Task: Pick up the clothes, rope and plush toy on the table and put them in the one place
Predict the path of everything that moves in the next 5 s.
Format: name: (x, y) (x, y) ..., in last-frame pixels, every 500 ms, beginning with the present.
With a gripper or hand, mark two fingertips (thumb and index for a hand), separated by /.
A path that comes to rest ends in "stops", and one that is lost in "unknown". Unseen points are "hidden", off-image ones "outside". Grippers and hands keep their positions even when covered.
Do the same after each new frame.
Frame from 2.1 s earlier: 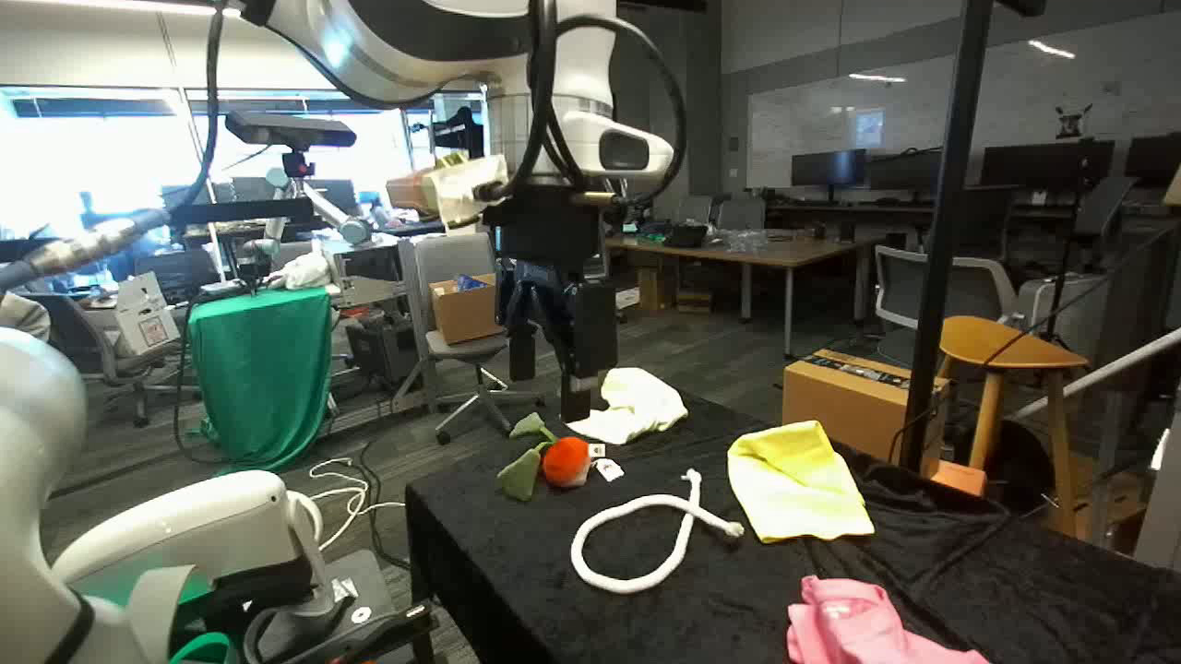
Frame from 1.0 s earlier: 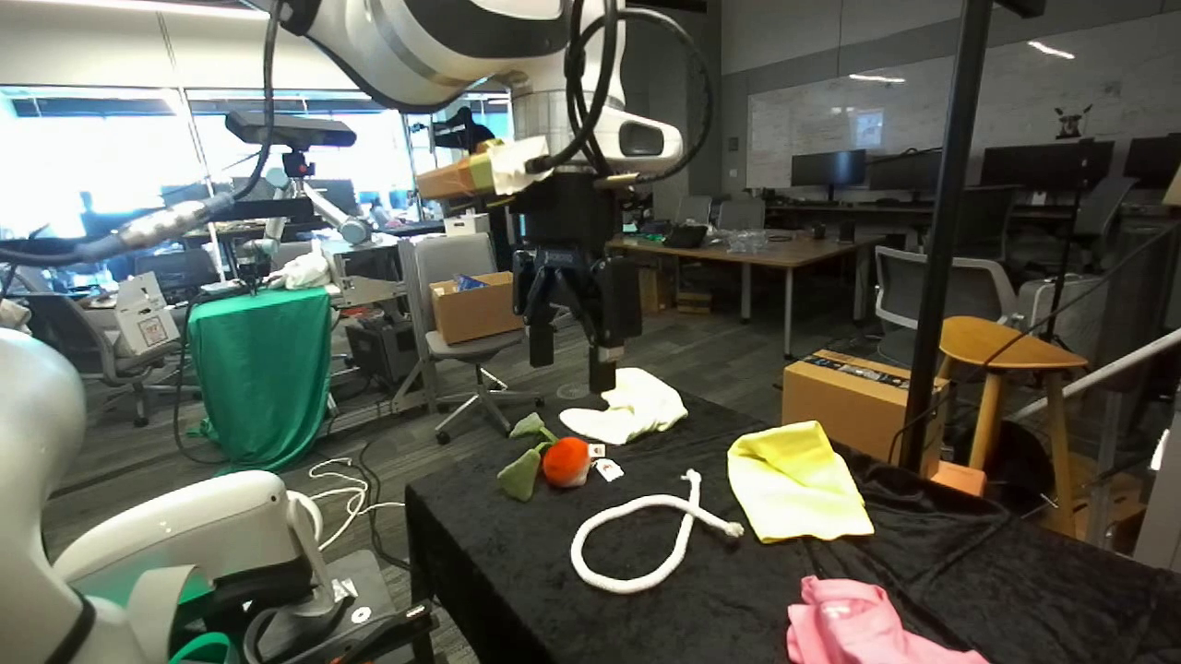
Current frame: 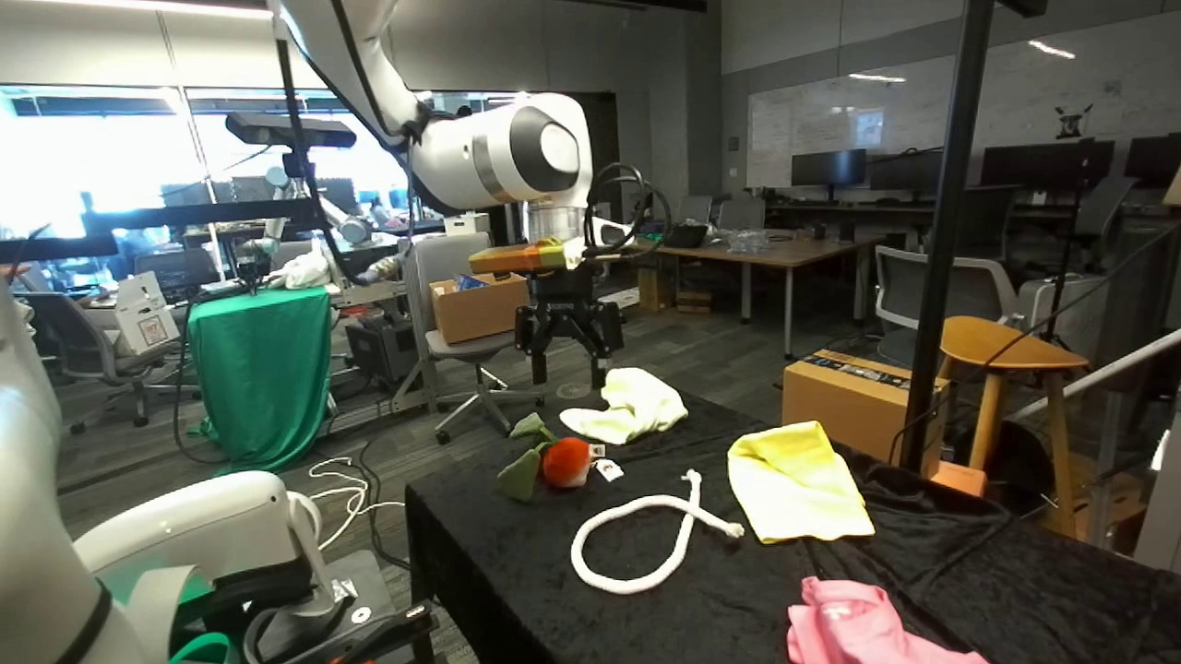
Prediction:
gripper: (600, 386)/(545, 383) (607, 384)/(555, 382) (627, 366)/(580, 365) (633, 386)/(590, 380) (642, 394)/(600, 393) (656, 389)/(615, 393) (665, 398)/(625, 400) (675, 408)/(634, 408) (668, 409)/(627, 408) (654, 416)/(628, 414) (652, 420)/(646, 419)

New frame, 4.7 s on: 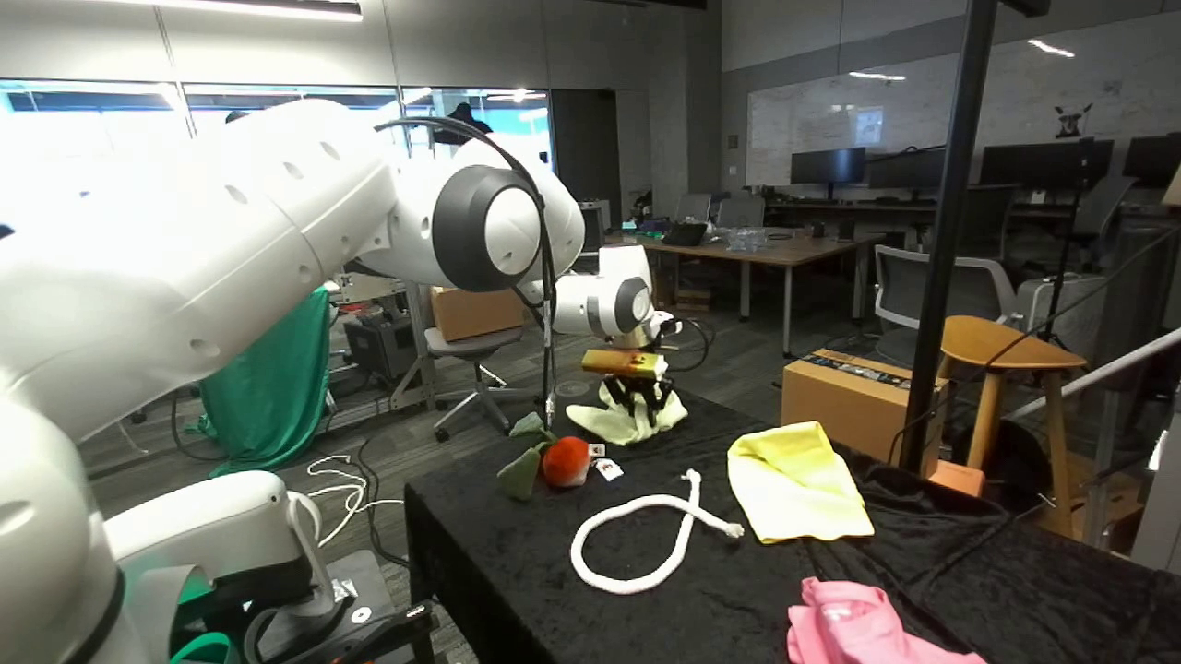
pale green cloth: (631, 413) (633, 408) (646, 395) (672, 388) (701, 395) (694, 405) (643, 401) (631, 409) (635, 490) (637, 537) (637, 537)
gripper: (655, 422)/(635, 420) (650, 409)/(647, 409) (662, 374)/(659, 374) (709, 357)/(706, 356) (744, 347)/(741, 346) (708, 338)/(705, 338) (646, 304)/(643, 304) (640, 300)/(636, 300) (658, 326)/(633, 324) (680, 328)/(625, 322) (709, 363)/(659, 349)

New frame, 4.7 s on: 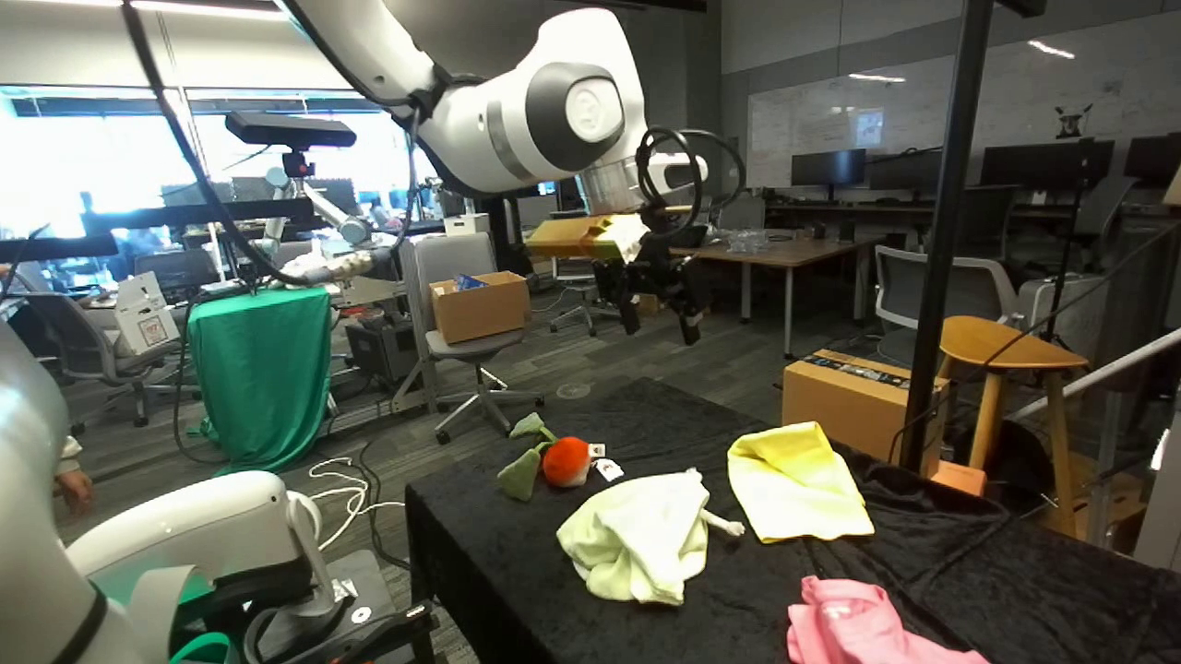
yellow cloth: (797, 485) (797, 485) (797, 485) (797, 485) (797, 485) (797, 485) (797, 485) (797, 485) (798, 481) (802, 449) (774, 411)
gripper: (693, 339)/(637, 331) (720, 382)/(677, 363) (749, 398)/(717, 373) (774, 428)/(749, 399) (787, 448)/(766, 416) (786, 456)/(768, 424) (784, 463)/(769, 432) (781, 464)/(776, 452) (786, 453)/(785, 451) (799, 395)/(797, 393) (769, 337)/(766, 336)

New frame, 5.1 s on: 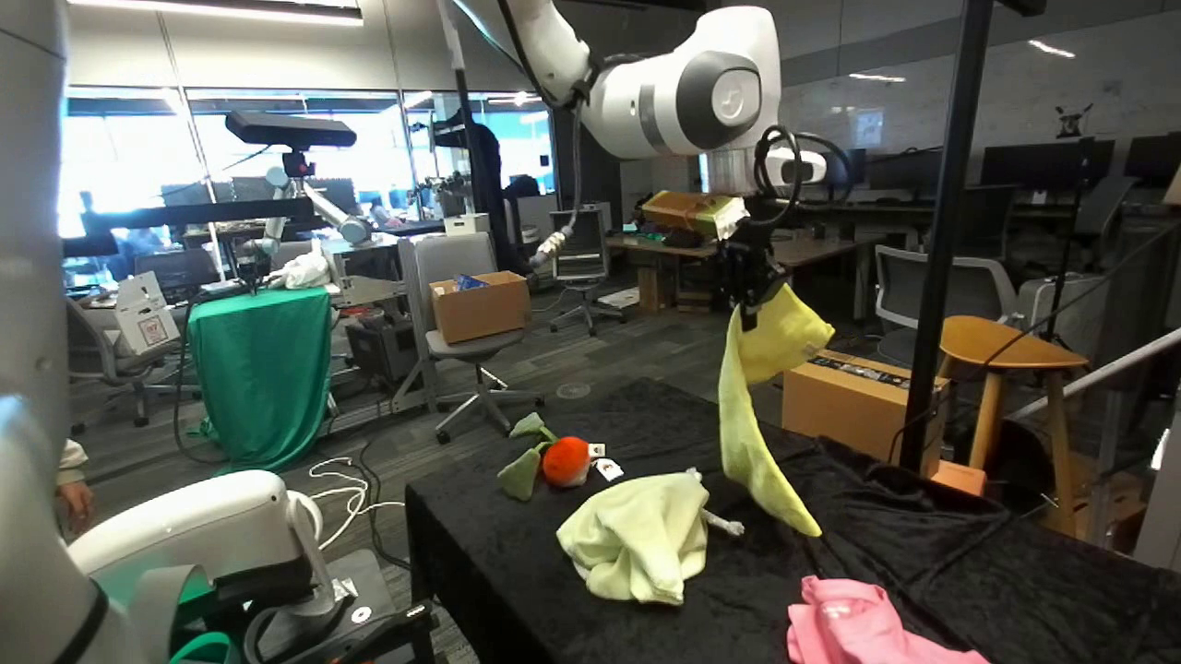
yellow cloth: (764, 400) (735, 438) (706, 476) (679, 511) stops
gripper: (751, 329)/(748, 327) (677, 322)/(672, 321) (633, 390)/(630, 389) (641, 440)/(620, 433) (694, 450)/(642, 429) (761, 501)/(709, 464) (842, 590)/(772, 545) (943, 657)/(835, 615) outside/(877, 654) outside outside

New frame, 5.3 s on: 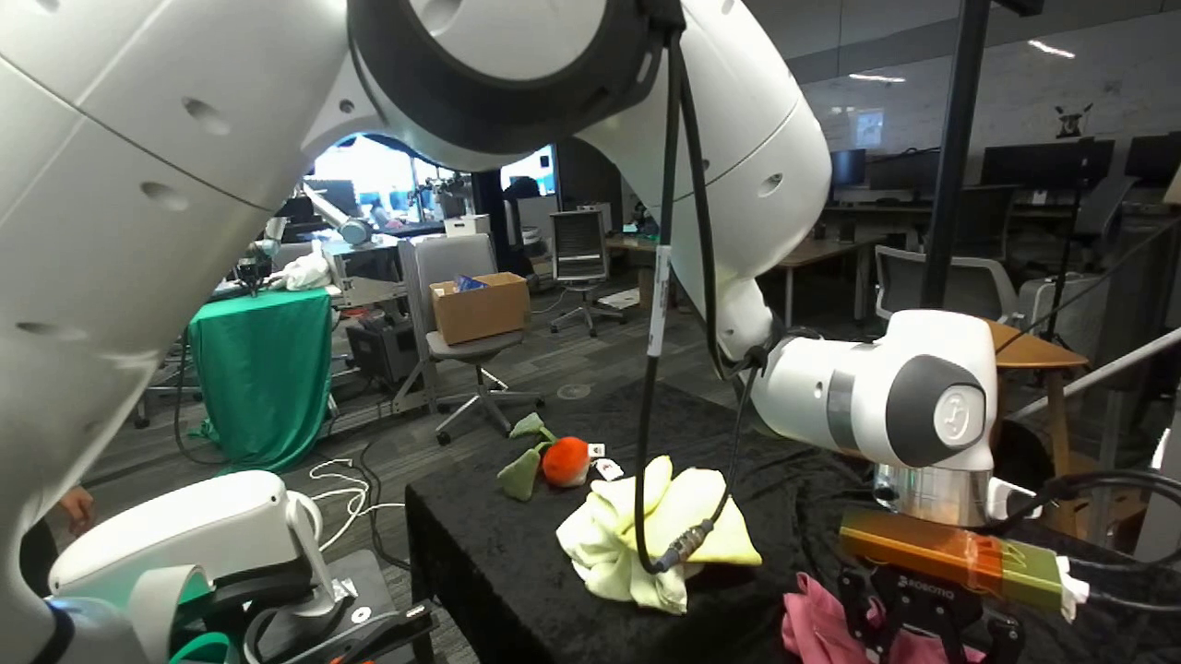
pink garment: (869, 638) (869, 638) (864, 603) (801, 559) (738, 515) (688, 485) (690, 509) stops
human hand: (94, 515)/(83, 535) (96, 515)/(85, 535) (98, 515)/(87, 535) (98, 513)/(88, 533) (99, 511)/(89, 531) (100, 509)/(90, 529) (96, 507)/(87, 526) (88, 497)/(81, 516) (83, 489)/(79, 507) outside outside
gripper: outside outside (869, 574)/(860, 571) (798, 451)/(791, 450) (708, 400)/(702, 400) (649, 411)/(643, 411) (659, 427)/(625, 426) (666, 392)/(608, 399) (617, 388)/(564, 395) (597, 421)/(547, 422) (600, 447)/(553, 439)

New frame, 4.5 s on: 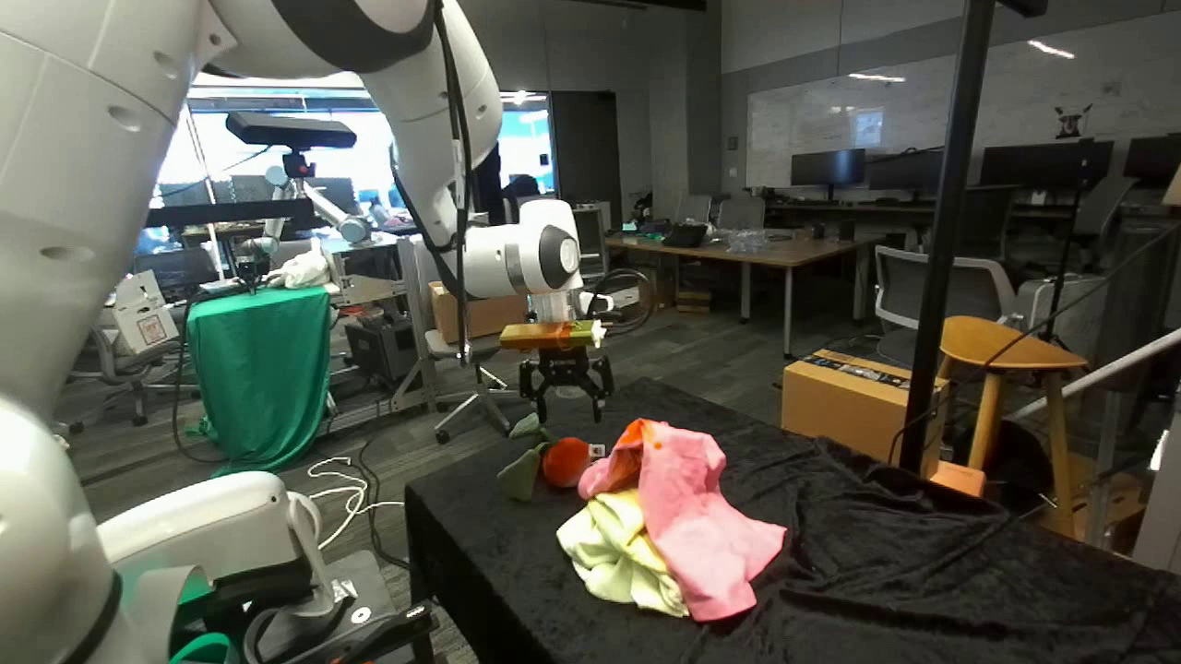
pink garment: (690, 509) (690, 509) (690, 509) (690, 509) (690, 509) (690, 509) (690, 509) (691, 511) (692, 518) (693, 531) (693, 538)
red radish plush toy with green leaves: (550, 459) (551, 459) (551, 458) (552, 457) (555, 455) (564, 453) (584, 432) (613, 418) (639, 429) (654, 460) (656, 477)
gripper: (597, 419)/(547, 420) (600, 445)/(553, 439) (600, 453)/(555, 442) (591, 457)/(561, 449) (580, 455)/(573, 453) (588, 451)/(582, 449) (604, 426)/(598, 424) (636, 410)/(630, 408) (668, 422)/(663, 420) (690, 458)/(685, 455) (665, 490)/(661, 487)

